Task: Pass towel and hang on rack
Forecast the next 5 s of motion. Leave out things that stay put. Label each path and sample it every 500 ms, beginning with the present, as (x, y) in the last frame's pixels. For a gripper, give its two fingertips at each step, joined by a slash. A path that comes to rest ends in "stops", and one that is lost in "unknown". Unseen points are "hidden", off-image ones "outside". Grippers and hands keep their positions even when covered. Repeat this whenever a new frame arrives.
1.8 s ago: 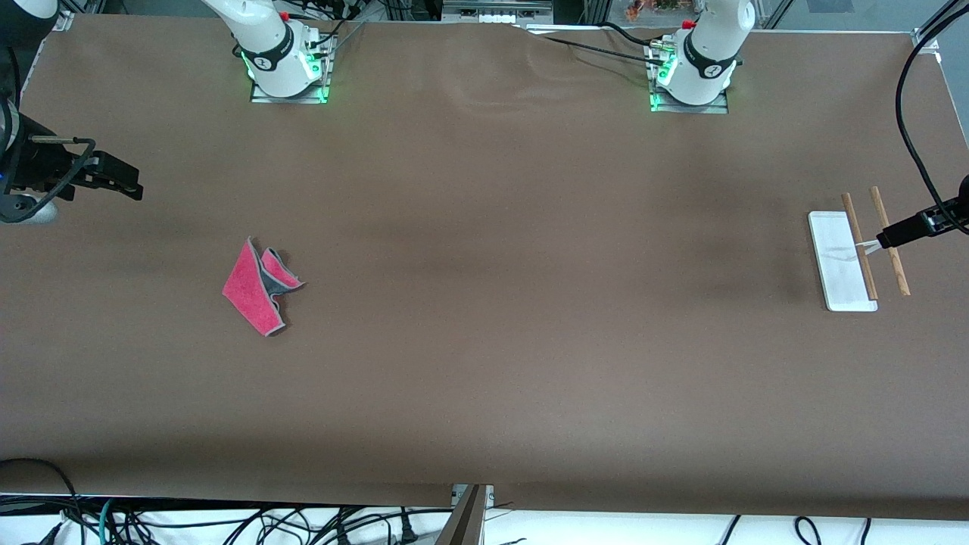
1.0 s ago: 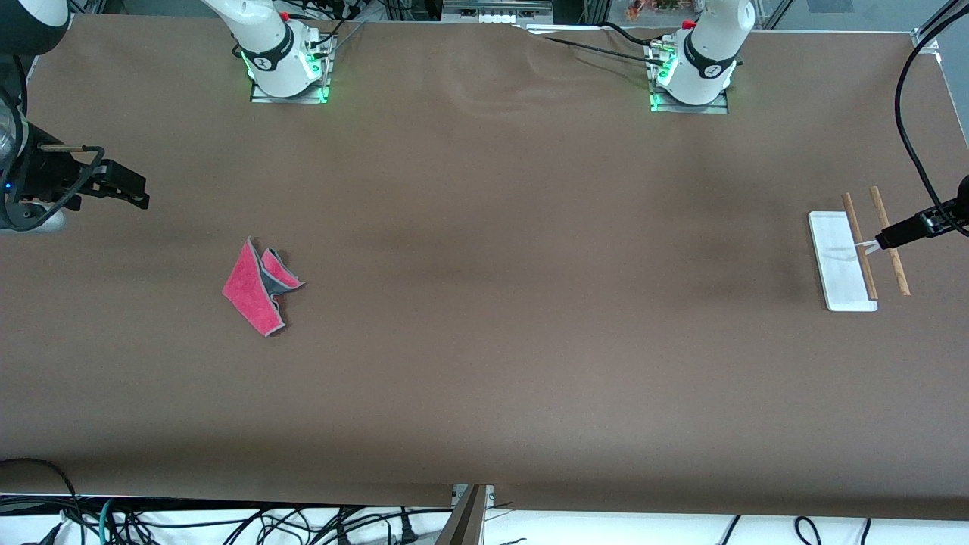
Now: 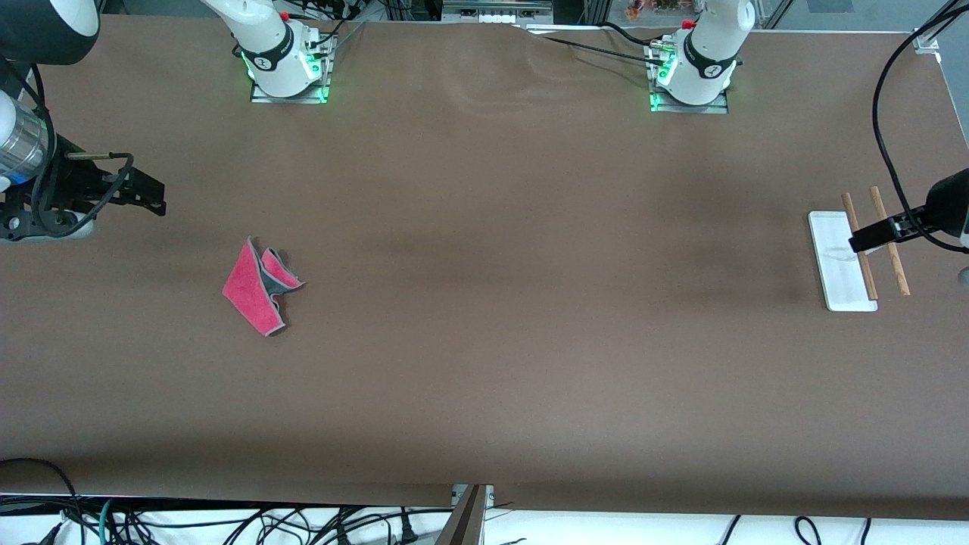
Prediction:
robot's left gripper: (853, 244)/(910, 227) (829, 237)/(888, 223) (805, 217)/(865, 205) (799, 203)/(858, 191) stops
robot's right gripper: (97, 214)/(160, 210) (102, 222)/(164, 218) (119, 235)/(178, 231) (153, 269)/(206, 265) (201, 305)/(247, 301) (229, 329)/(271, 325) (254, 334)/(294, 330) (261, 330)/(296, 327) (272, 329)/(283, 328) (275, 329)/(276, 329) (269, 332)/(269, 332)

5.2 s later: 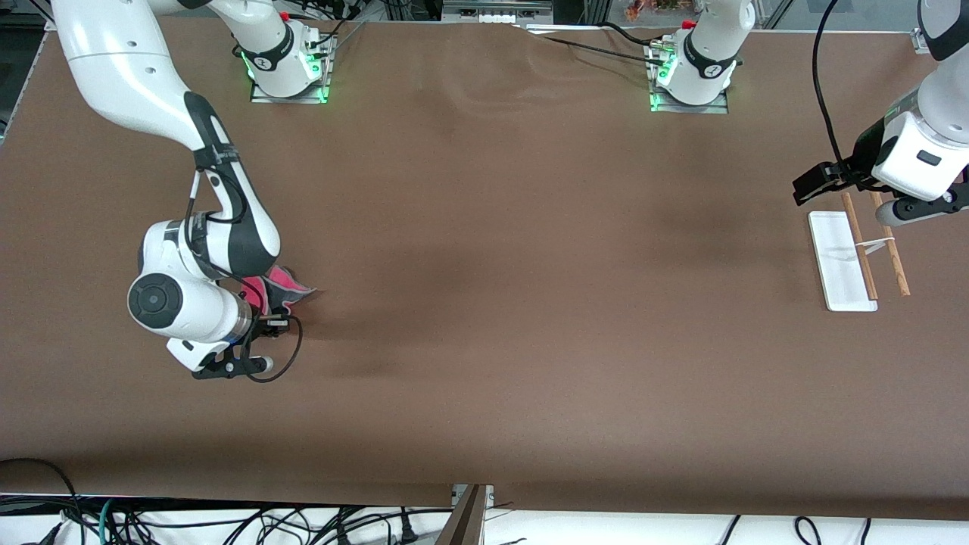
pink towel: (272, 292) (318, 316) (390, 319) (434, 293) (473, 266) (498, 257) (522, 252) (518, 253) (538, 239) (548, 240) (551, 240)
robot's left gripper: (798, 199)/(854, 185) (797, 198)/(853, 185) (793, 197)/(850, 185) (795, 197)/(852, 185) (798, 198)/(855, 185) (798, 198)/(855, 185) (798, 198)/(855, 185) (794, 198)/(851, 185) (742, 202)/(799, 197) (705, 194)/(760, 193) (674, 194)/(720, 207)
robot's right gripper: (272, 332)/(273, 332) (304, 322)/(305, 322) (367, 297)/(368, 297) (408, 270)/(409, 270) (470, 231)/(472, 231) (485, 230)/(486, 230) (506, 222)/(507, 222) (522, 214)/(523, 214) (538, 198)/(539, 198) (547, 198)/(548, 198) (553, 197)/(554, 197)

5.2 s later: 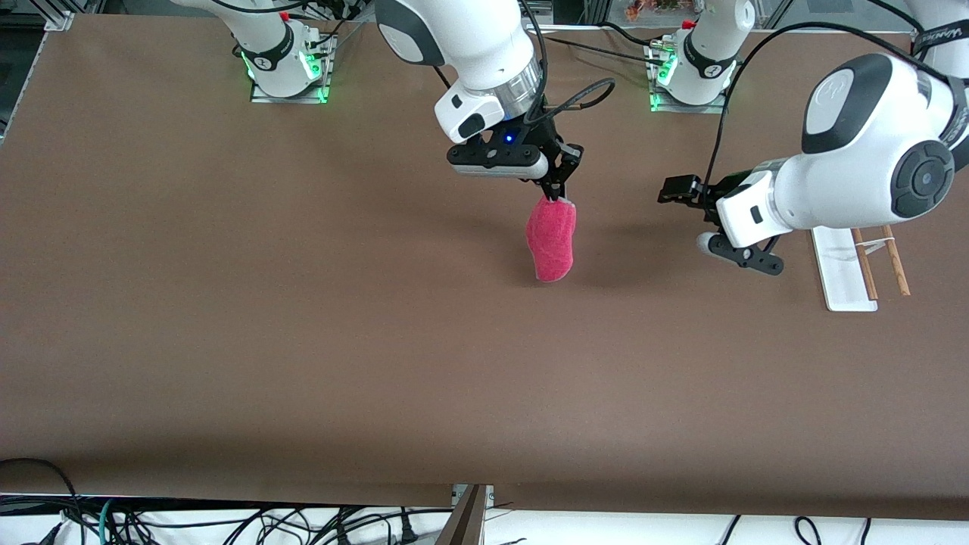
pink towel: (551, 239) (552, 238) (552, 237) (553, 237) (553, 238) (553, 239) (553, 239) (554, 238) (571, 247) (602, 260) (653, 249)
robot's left gripper: (661, 196)/(703, 214) (575, 179)/(610, 210) (565, 172)/(598, 205) (561, 190)/(592, 225) (569, 203)/(595, 242) (565, 205)/(587, 238) (569, 215)/(578, 229) (573, 222)/(574, 222) (582, 220)/(583, 221) (603, 221)/(604, 222) (702, 209)/(703, 210)
robot's right gripper: (554, 197)/(555, 197) (555, 195)/(556, 196) (555, 195)/(556, 195) (556, 194)/(557, 194) (556, 194)/(557, 194) (556, 194)/(557, 194) (556, 194)/(557, 195) (556, 194)/(557, 195) (554, 195)/(559, 195) (532, 192)/(577, 193) (468, 217)/(526, 212)

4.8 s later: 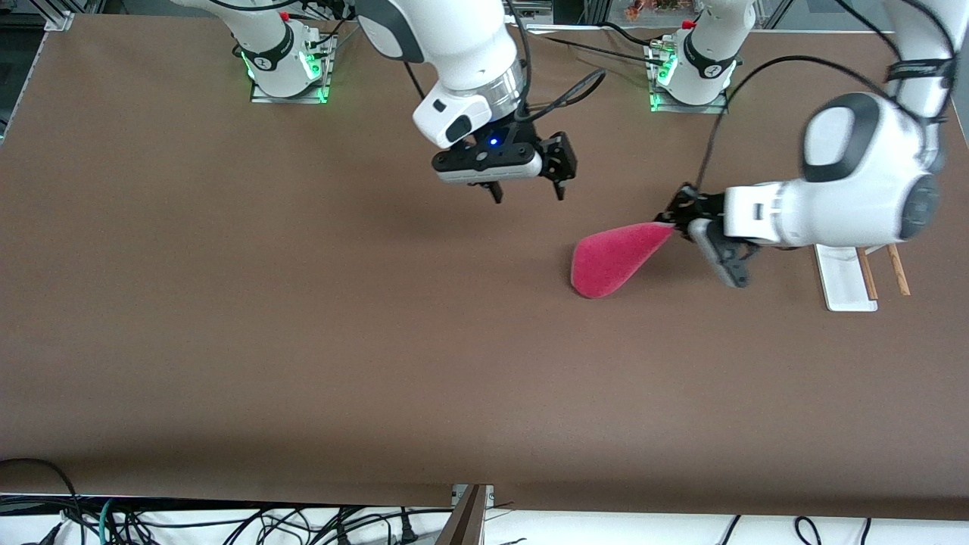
pink towel: (615, 257) (716, 236) (818, 221) (840, 206) (865, 222) (869, 239) (872, 238) (866, 238) (856, 239) stops
robot's left gripper: (657, 218)/(657, 219) (770, 193)/(770, 194) (859, 173)/(859, 174) (891, 162)/(891, 163) (923, 179)/(923, 180) (936, 199)/(936, 200) (953, 202)/(954, 203) (953, 220)/(955, 225) (964, 211)/outside outside outside
robot's right gripper: (502, 200)/(559, 197) (403, 248)/(461, 239) (247, 295)/(309, 285) (65, 287)/(132, 286) (33, 246)/(100, 248) (49, 204)/(114, 207) (76, 195)/(139, 195) stops

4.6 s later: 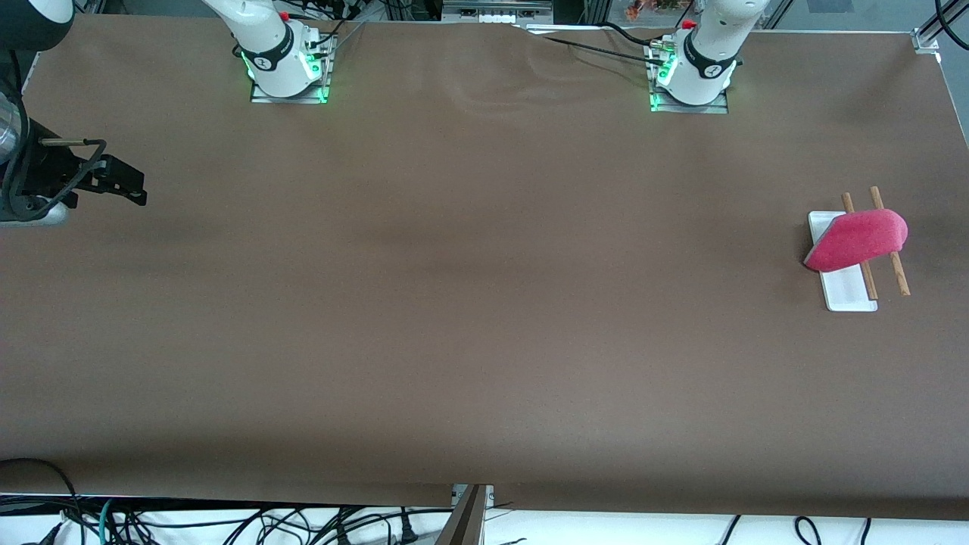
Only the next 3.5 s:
robot's left gripper: outside (961, 226)/outside (898, 226)/(938, 250) (823, 194)/(877, 205) (802, 188)/(853, 189) (807, 185)/(856, 181) (804, 196)/(854, 192) (796, 195)/(848, 193)

